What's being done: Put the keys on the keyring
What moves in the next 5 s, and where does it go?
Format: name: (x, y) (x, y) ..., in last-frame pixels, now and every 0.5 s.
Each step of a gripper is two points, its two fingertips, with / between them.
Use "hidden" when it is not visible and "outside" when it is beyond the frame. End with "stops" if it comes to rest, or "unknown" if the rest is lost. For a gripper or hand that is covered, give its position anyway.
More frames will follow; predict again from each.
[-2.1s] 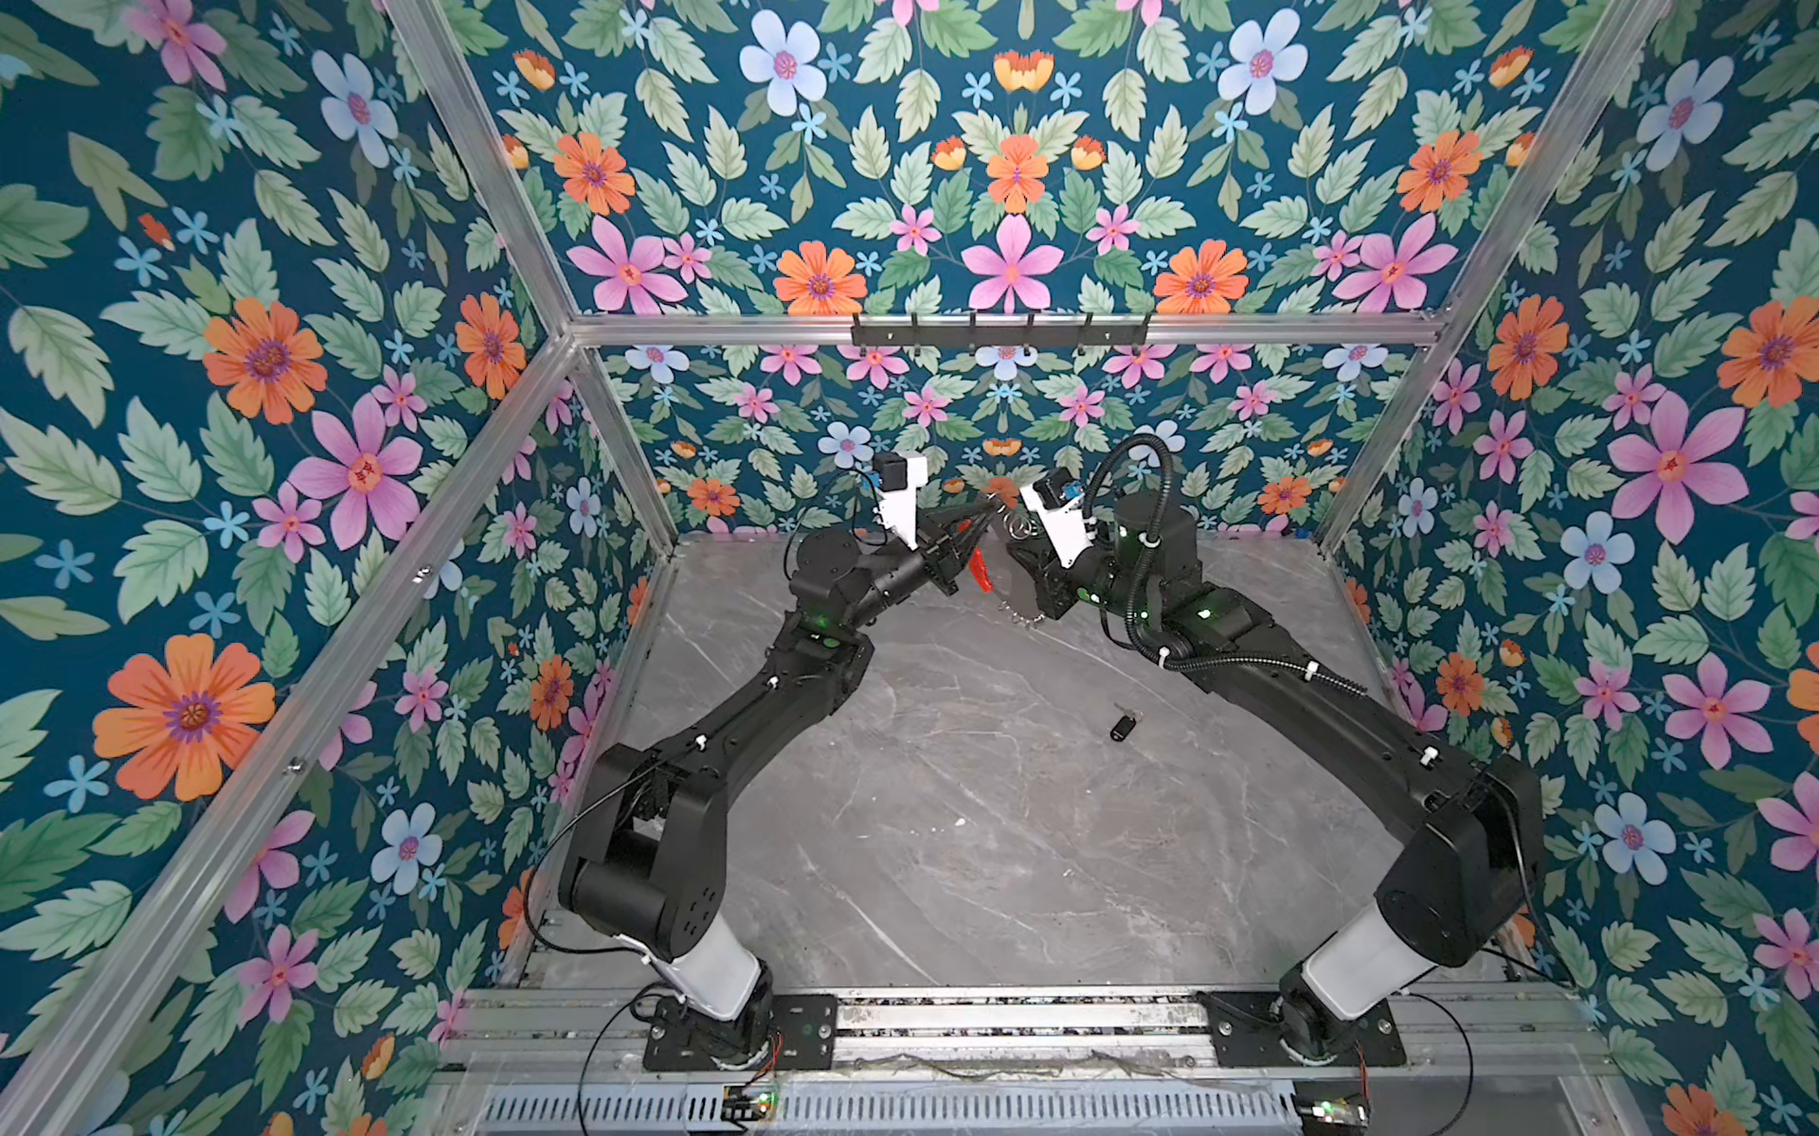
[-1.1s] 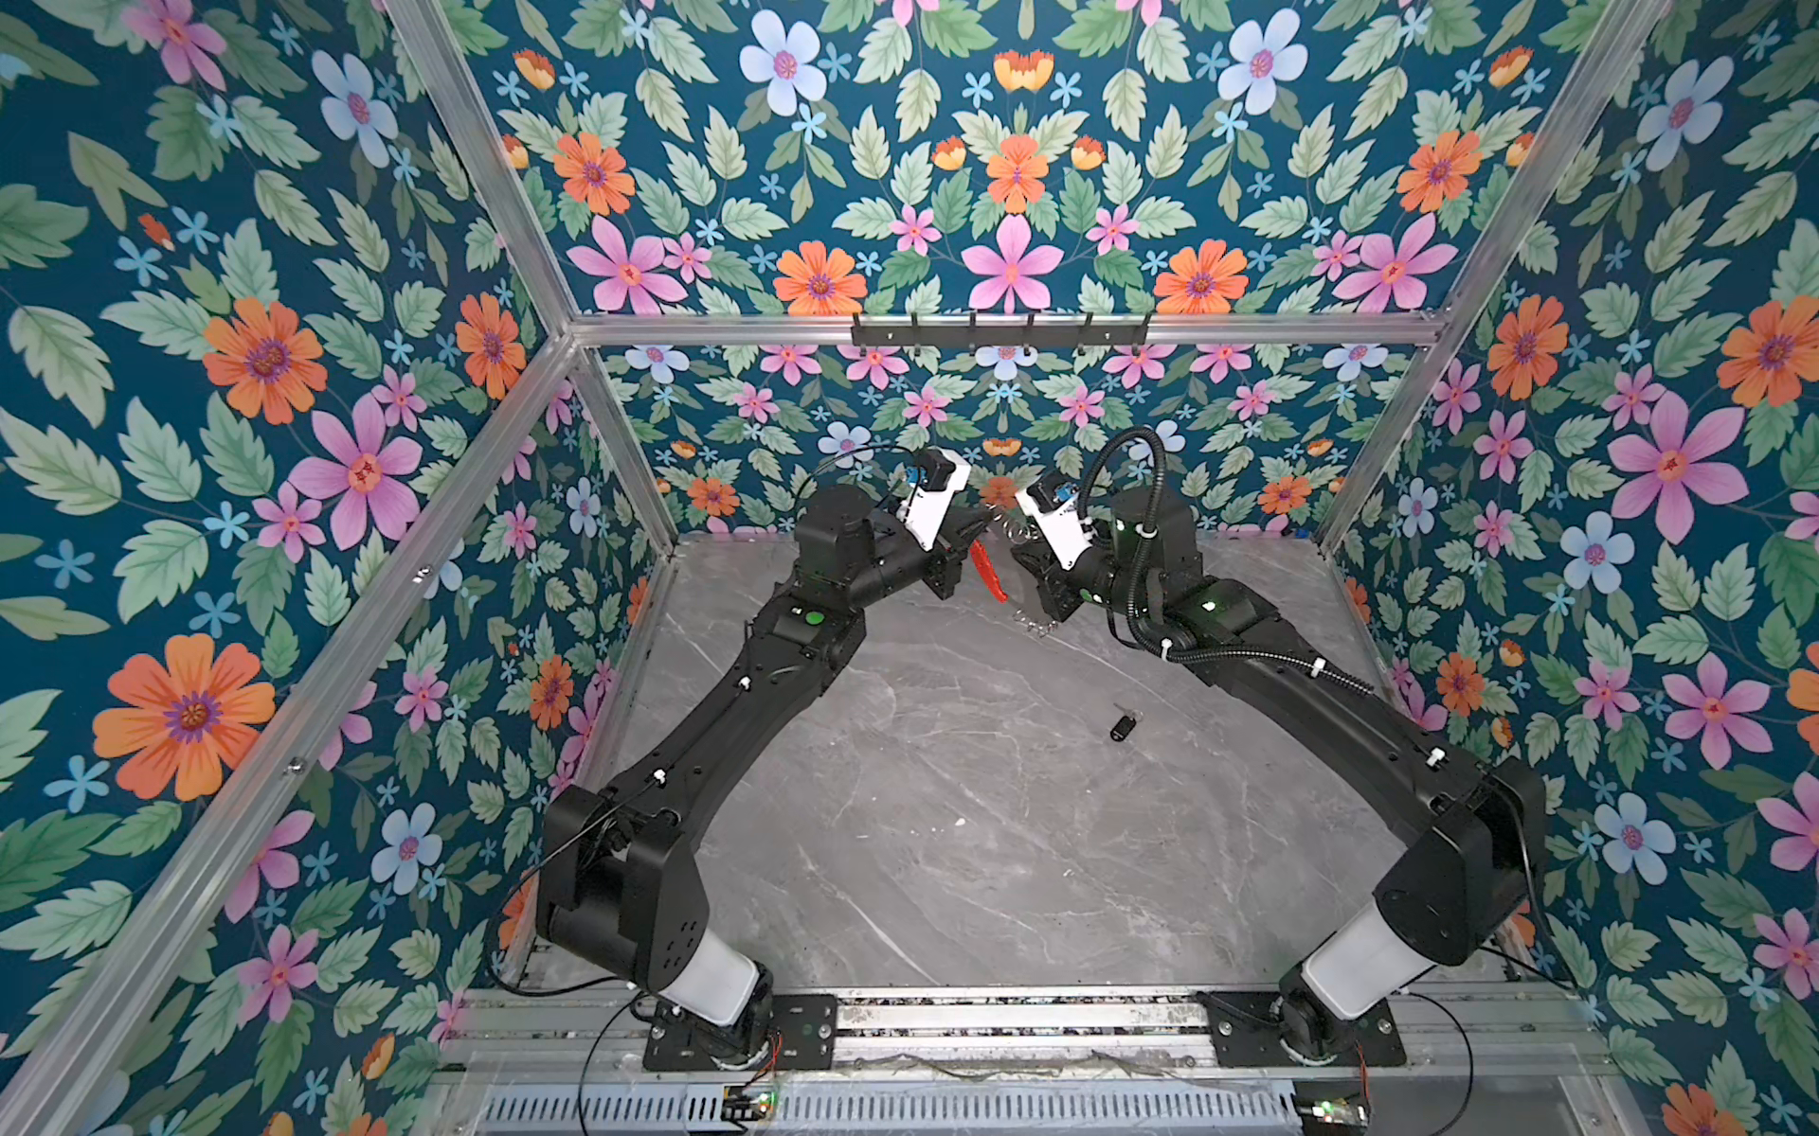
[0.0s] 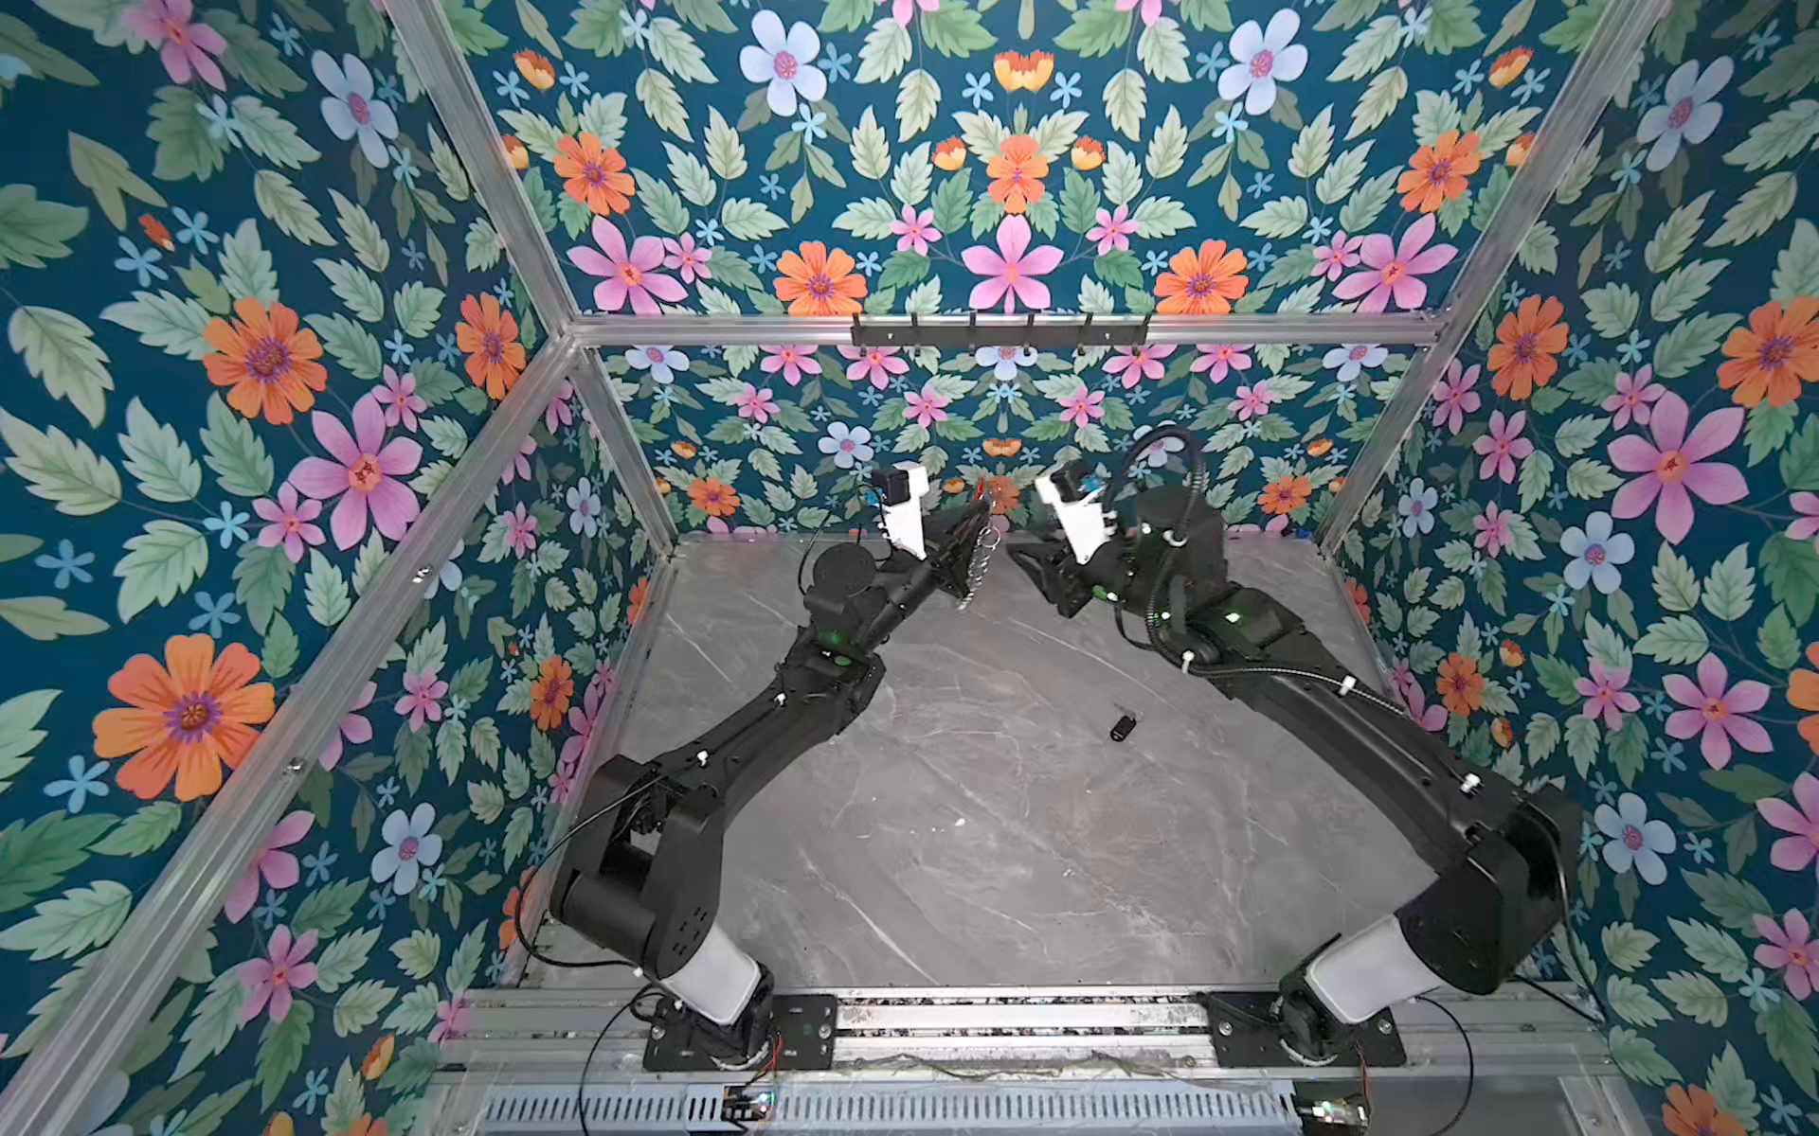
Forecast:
metal keyring holder with red handle: (981, 554) (1008, 560) (1008, 558) (1013, 573) (1009, 571) (1015, 565) (1013, 590) (1010, 609) stops
robot's left gripper: (985, 506)/(985, 506) (1003, 510)/(1003, 510) (1005, 502)/(1005, 502) (1005, 498)/(1005, 498) (1005, 495)/(1005, 495) (1005, 494)/(1005, 495) (996, 509)/(1005, 521) (1013, 531)/(1018, 542) (1006, 536)/(1011, 548) (1008, 544)/(1013, 555) (1011, 552)/(1011, 553)
robot's right gripper: (1010, 549)/(1033, 530) (1056, 495)/(1062, 490) (1041, 486)/(1044, 483) (1022, 492)/(1023, 489) (1013, 489)/(1014, 487) (1012, 487)/(1012, 487) (1019, 531)/(1019, 530) (1020, 557)/(1021, 556) stops

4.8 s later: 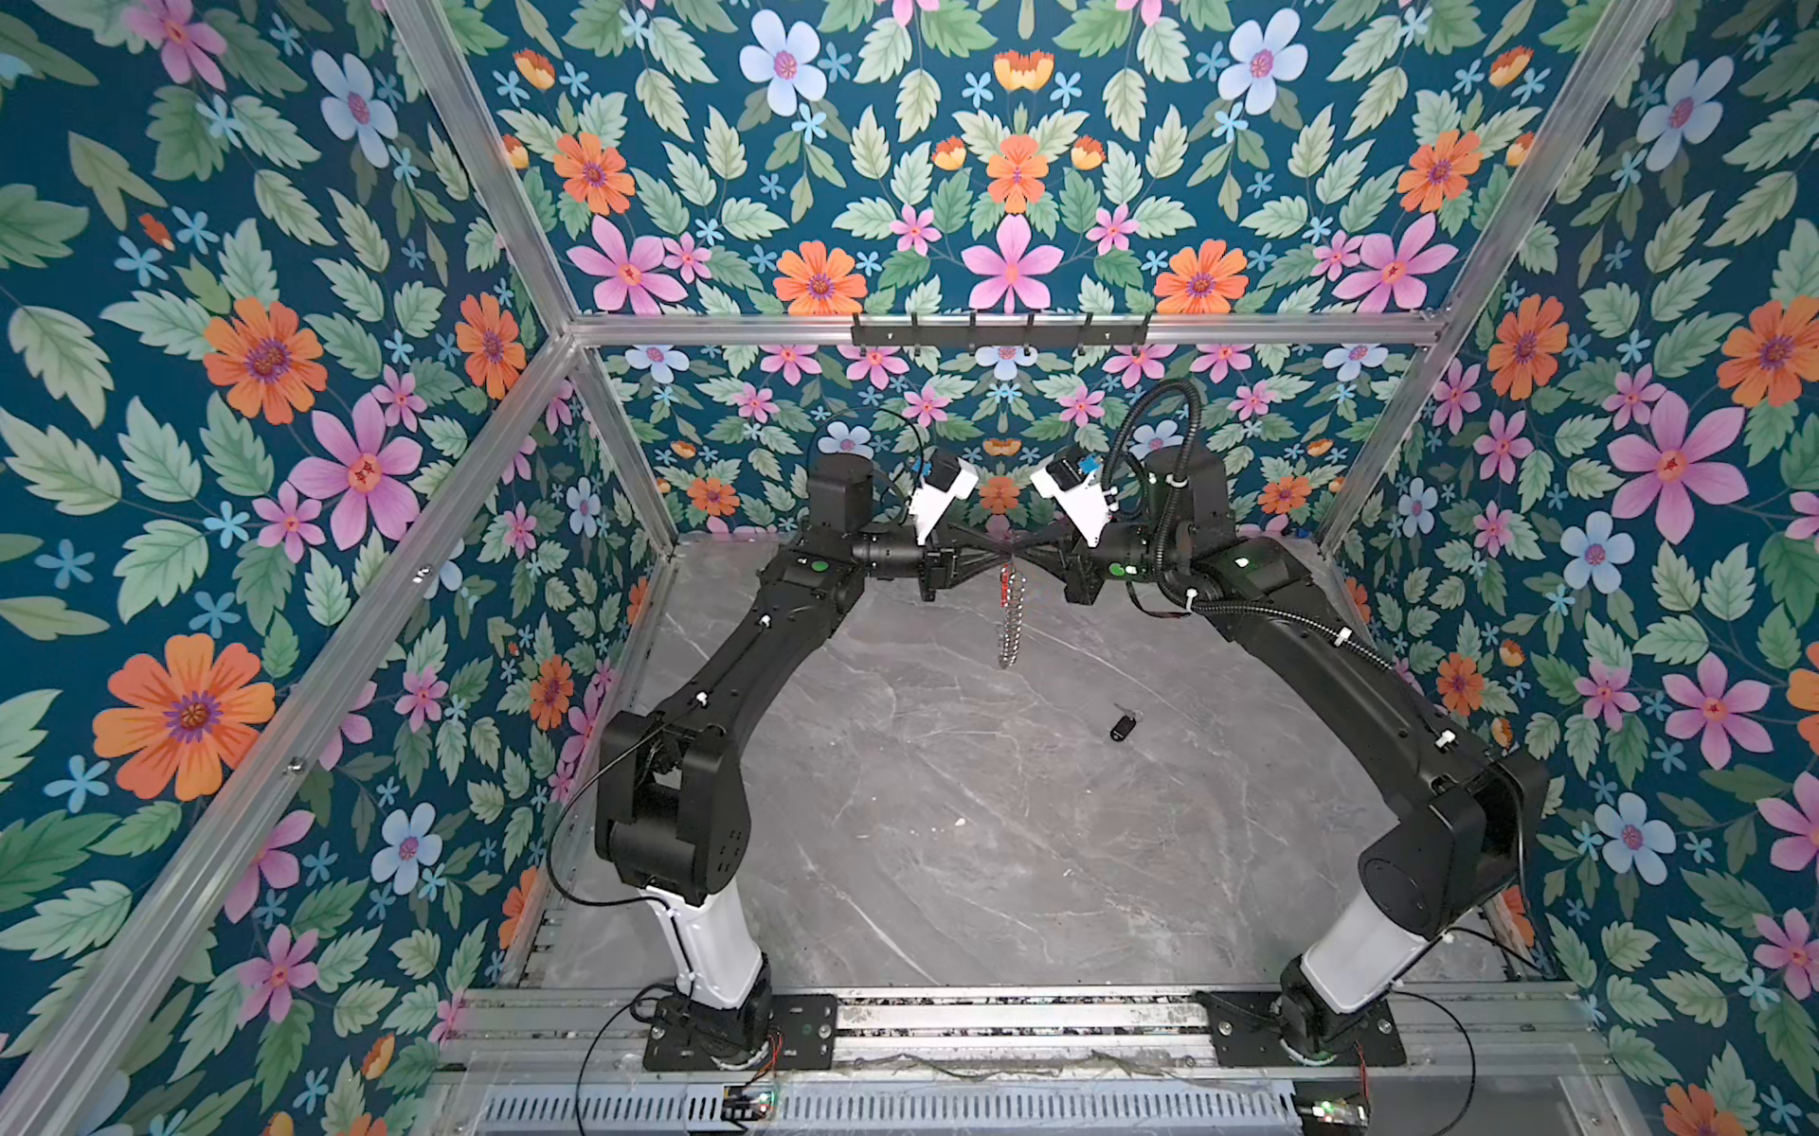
metal keyring holder with red handle: (1009, 608) (1020, 602) (1015, 604) (1010, 606) (1005, 606) (1001, 599) (1003, 599) (1000, 570) (1004, 556) (1006, 551) (986, 566)
robot's left gripper: (1010, 550)/(1011, 553) (1011, 549)/(1011, 549) (996, 518)/(1000, 528) (999, 525)/(1002, 537) (991, 520)/(995, 534) (1002, 529)/(1004, 538) (1007, 542)/(1007, 543) (998, 524)/(998, 524) (994, 489)/(994, 490) (996, 485)/(996, 486) (984, 506)/(984, 506)
robot's right gripper: (1014, 547)/(1015, 546) (1022, 542)/(1023, 541) (1017, 537)/(1018, 536) (1011, 536)/(1012, 534) (1012, 546)/(1013, 545) (1011, 538)/(1012, 536) (1005, 532)/(1006, 530) (1020, 535)/(1033, 519) (1019, 507)/(1026, 502) (1022, 500)/(1030, 494) (1087, 562)/(1097, 561)

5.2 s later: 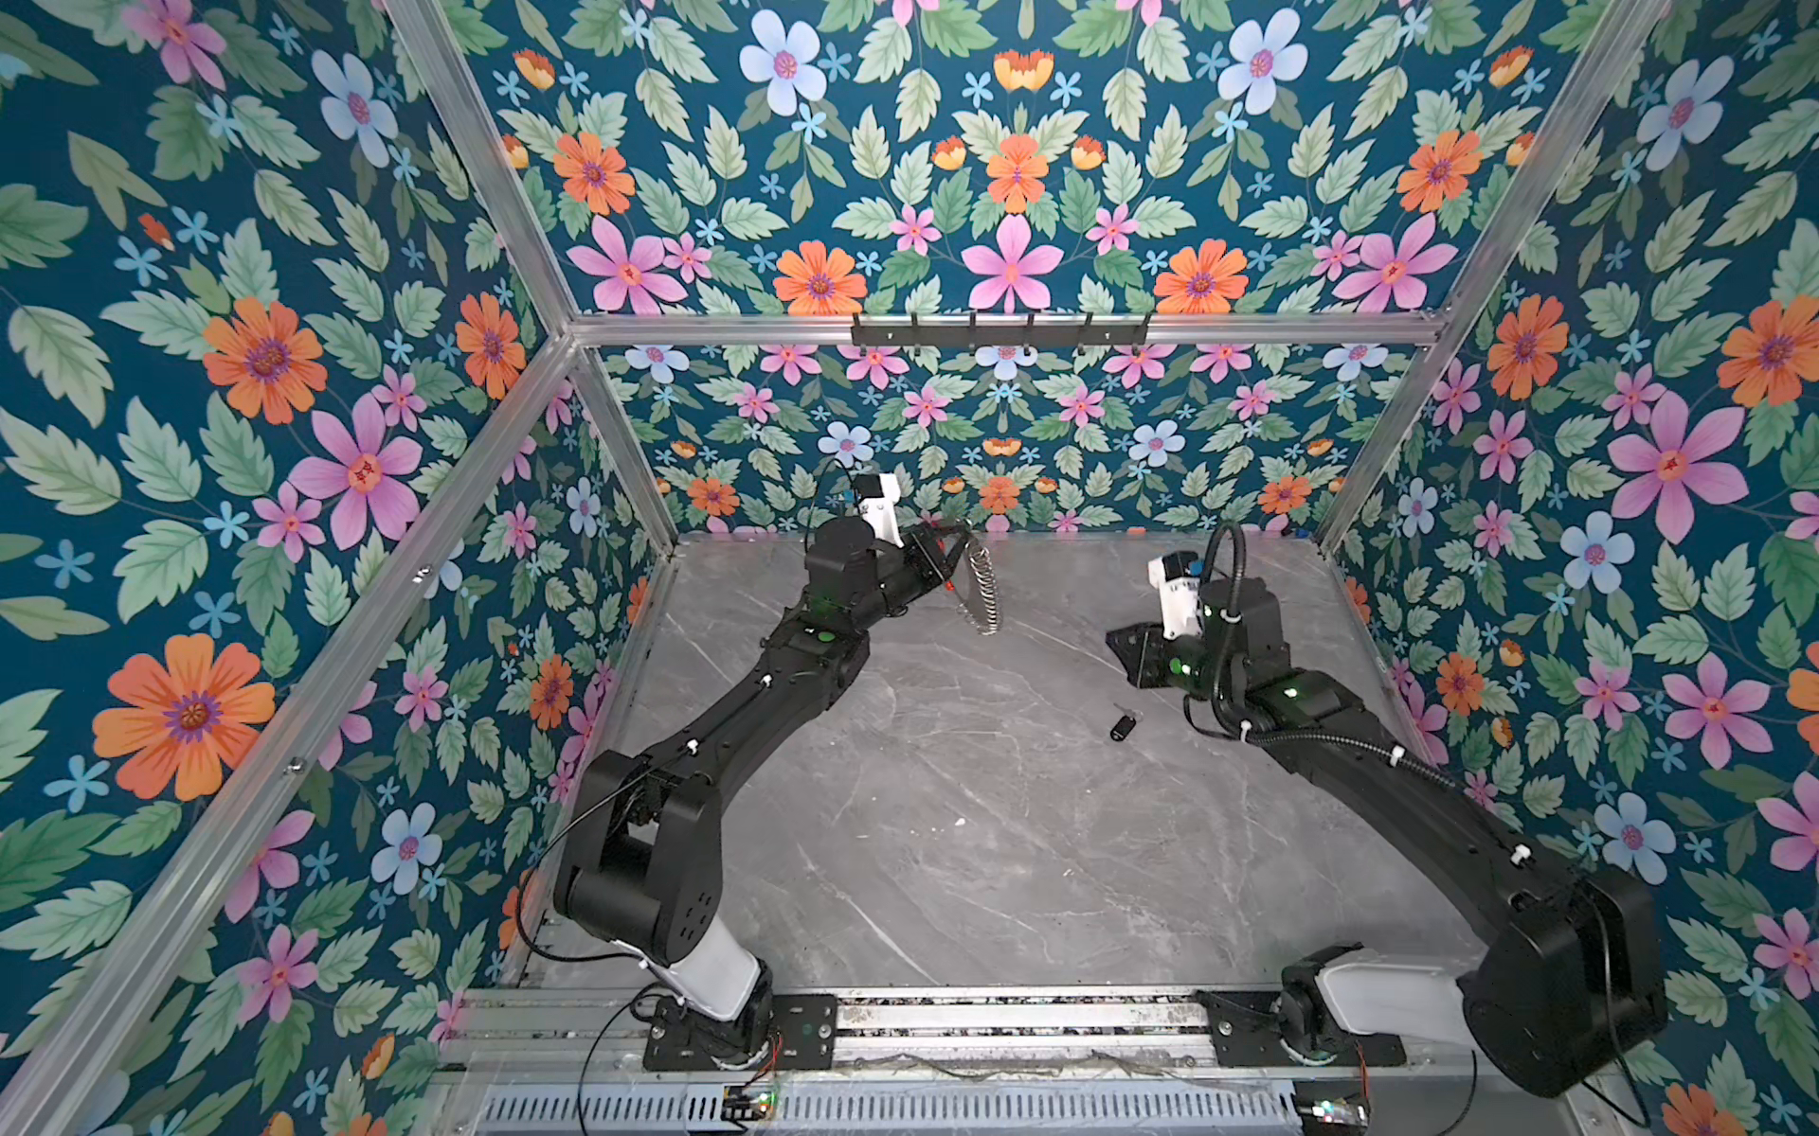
metal keyring holder with red handle: (975, 579) (966, 591) (957, 603) (960, 608) (962, 609) stops
robot's left gripper: (968, 531)/(969, 531) (958, 550)/(958, 549) (950, 558)/(951, 558) (955, 566)/(955, 566) stops
robot's right gripper: (1107, 637)/(1117, 637) (1146, 739)/(1163, 743) (1150, 735)/(1170, 741) (1145, 718)/(1164, 723) (1125, 719)/(1143, 723) (1122, 715)/(1139, 719) stops

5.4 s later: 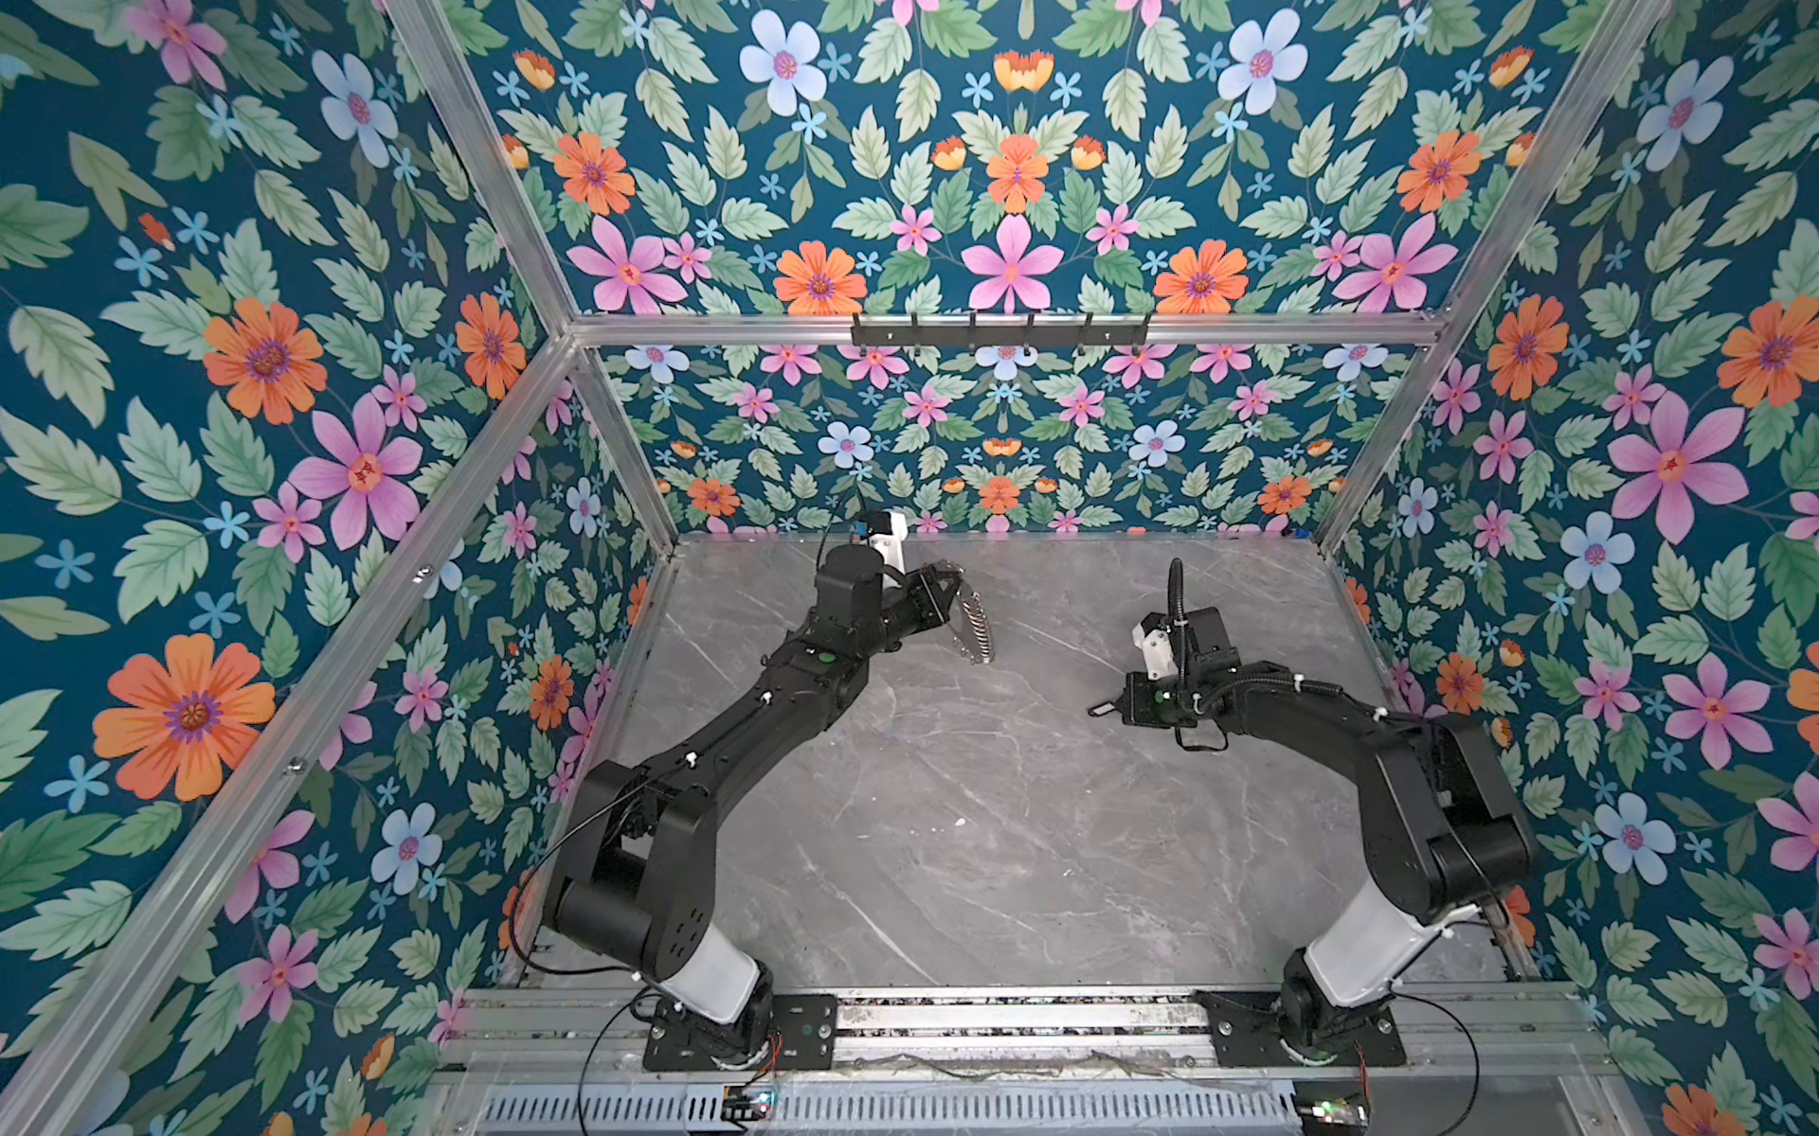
metal keyring holder with red handle: (969, 619) (973, 625) (993, 620) (1007, 626) stops
key with black tag: (1103, 707) (1090, 657) (1056, 623) (1033, 600) (1024, 592) (1020, 595) (1015, 602) (1018, 600) (1022, 588) stops
robot's left gripper: (961, 579)/(961, 579) (983, 588)/(983, 588) (1000, 575)/(1000, 575) (1006, 577)/(1006, 577) (1009, 580)/(1010, 580) (1010, 581)/(1010, 581) (1003, 585)/(1003, 586) (1007, 581)/(1007, 581) (1010, 575)/(1010, 575) (1010, 567)/(1010, 567) (1010, 559)/(1011, 559)
robot's right gripper: (1118, 707)/(1120, 707) (1094, 631)/(1095, 630) (1060, 610)/(1061, 609) (1033, 583)/(1034, 583) (1021, 575)/(1022, 575) (1017, 573)/(1018, 572) (1014, 585)/(1015, 585) (1024, 586)/(1025, 586) (1049, 561)/(1058, 555) (1021, 559)/(1025, 554) (1016, 557)/(1017, 555)

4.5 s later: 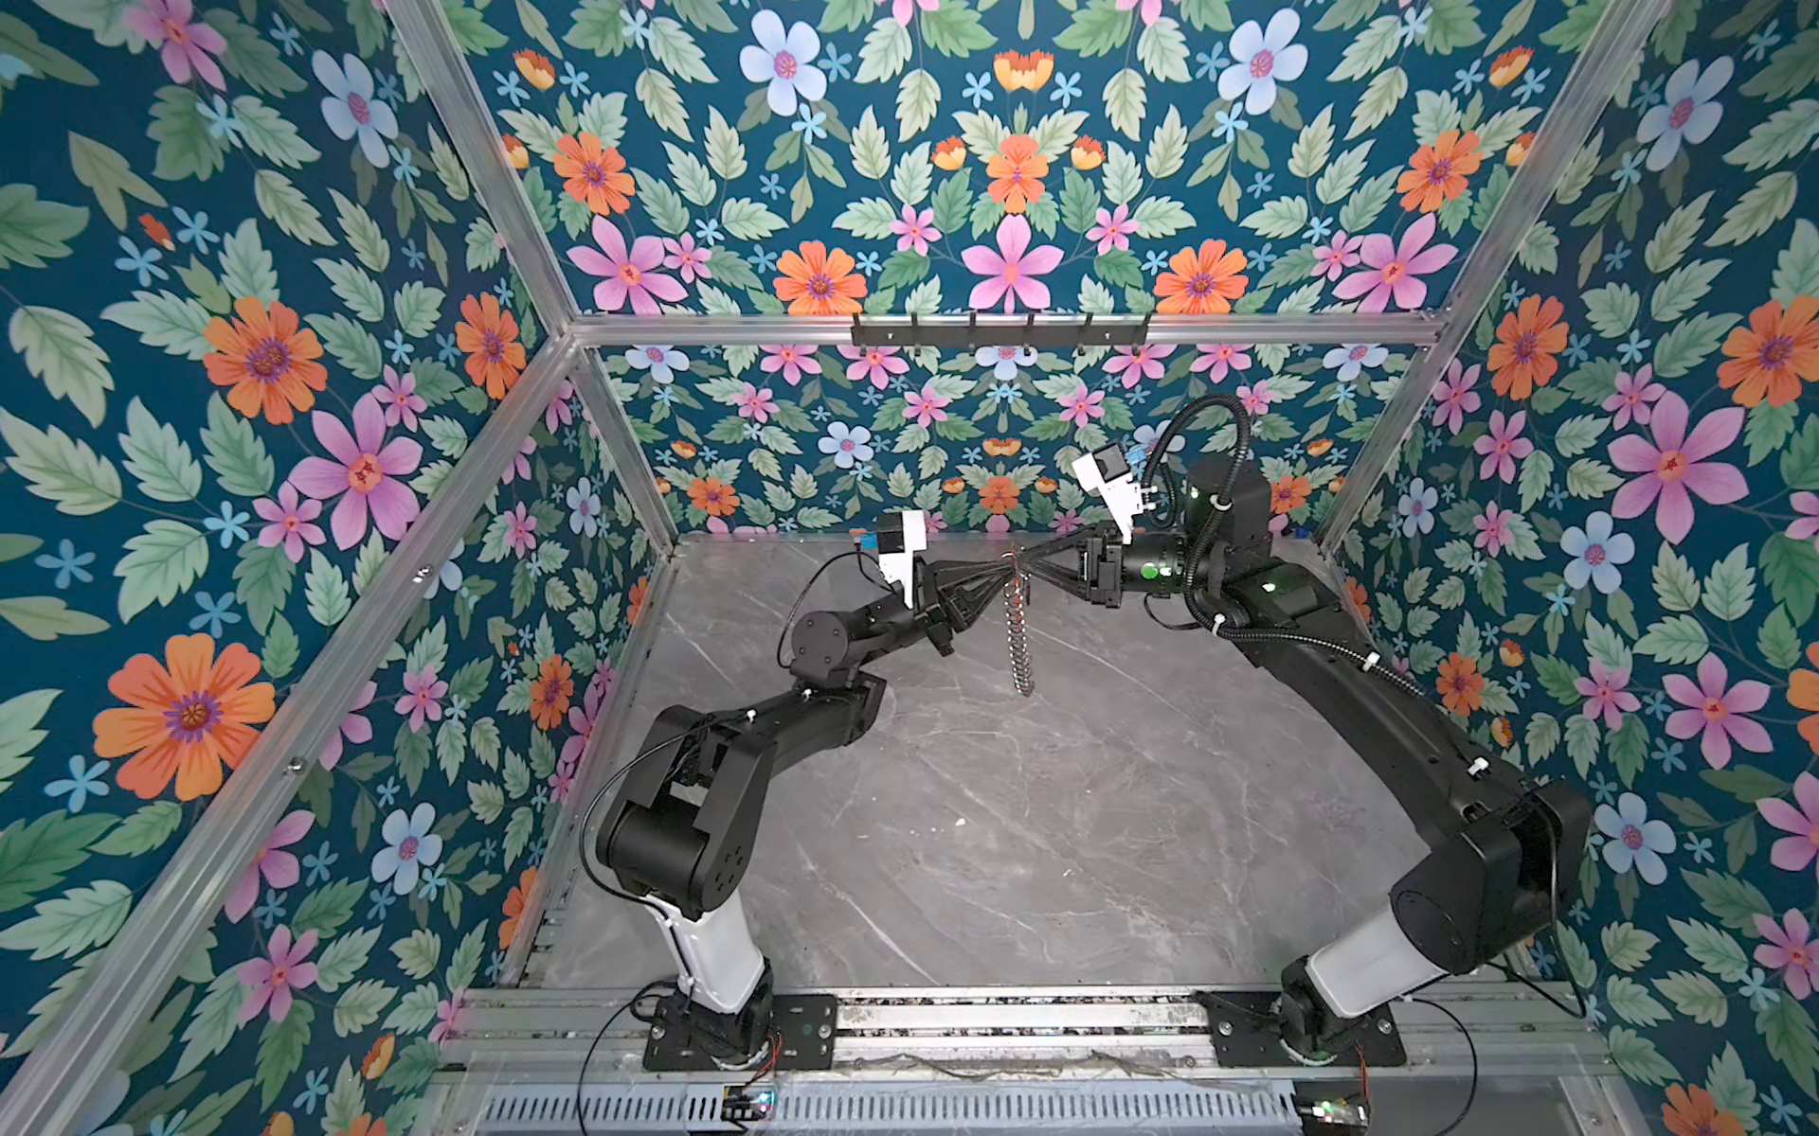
metal keyring holder with red handle: (1018, 625) (1018, 617) (1022, 616) (1000, 616) (1009, 644) (995, 653) (982, 662) (982, 665) (979, 676) (986, 659) (995, 643)
key with black tag: (1026, 582) (1029, 582) (1026, 580) (1032, 582) (1028, 618) (1023, 628) (1018, 629) (1016, 632) (1015, 636) (1011, 624) (1008, 608)
robot's left gripper: (1010, 566)/(1010, 566) (1010, 558)/(1010, 559) (1009, 557)/(1009, 557) (980, 557)/(988, 575) (990, 576)/(993, 604) (992, 595)/(992, 618) (994, 602)/(994, 610) (995, 610)/(995, 611) (993, 613)/(993, 613) (992, 600)/(992, 601) (992, 594)/(992, 594)
robot's right gripper: (1020, 560)/(1024, 555) (1016, 557)/(1017, 555) (1014, 553)/(1014, 553) (1019, 560)/(1019, 560) (1010, 604)/(1010, 604) (1003, 613)/(1004, 612) (995, 615)/(995, 614) (997, 617)/(998, 616) (996, 618)/(996, 617) (998, 611)/(1005, 604) (1005, 597)/(1011, 589)

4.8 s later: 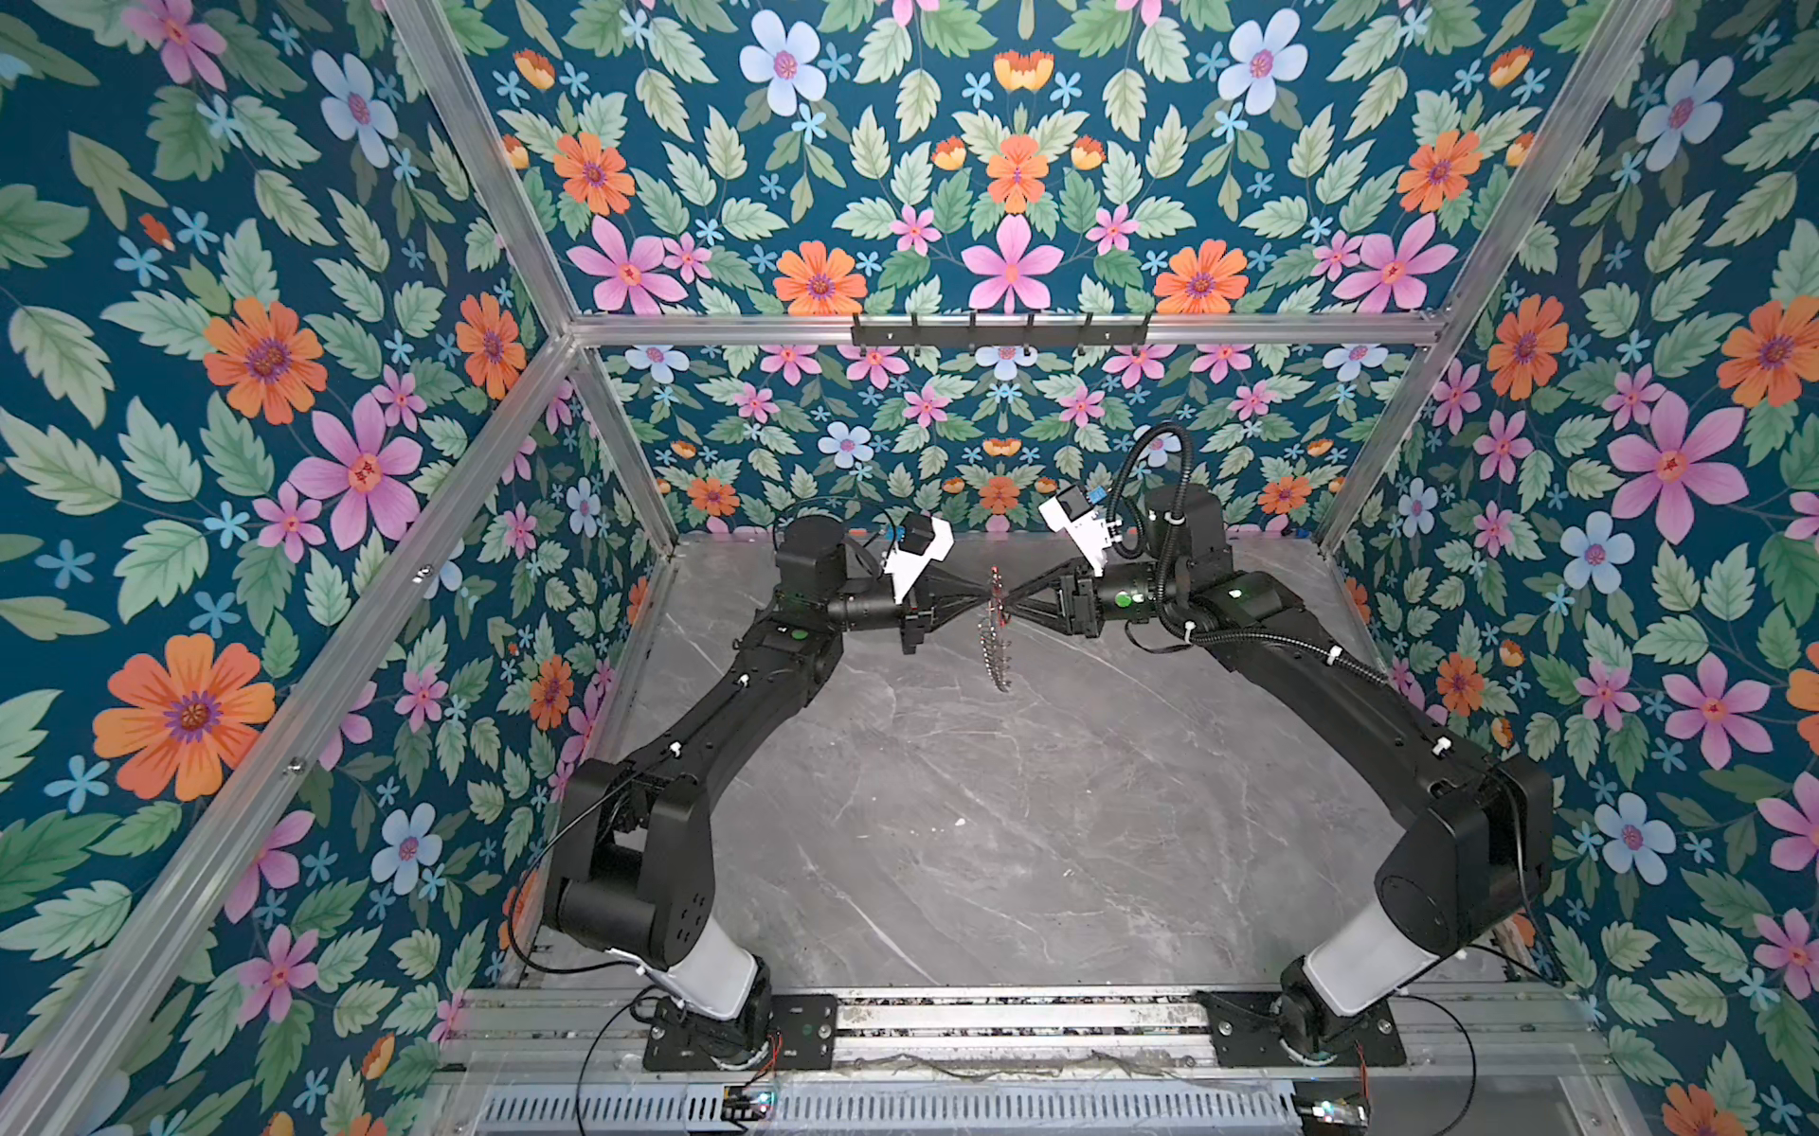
robot's left gripper: (991, 595)/(991, 595) (992, 592)/(992, 593) (993, 587)/(994, 587) (993, 584)/(993, 584) (989, 576)/(989, 576) (989, 568)/(990, 568) (987, 562)/(987, 562) stops
robot's right gripper: (1004, 603)/(1011, 595) (1003, 591)/(1010, 583) (1006, 586)/(1010, 582) (1007, 586)/(1008, 585) (1003, 589)/(1003, 588) (990, 586)/(995, 584) (1032, 565)/(1038, 562) (1015, 562)/(1018, 559) stops

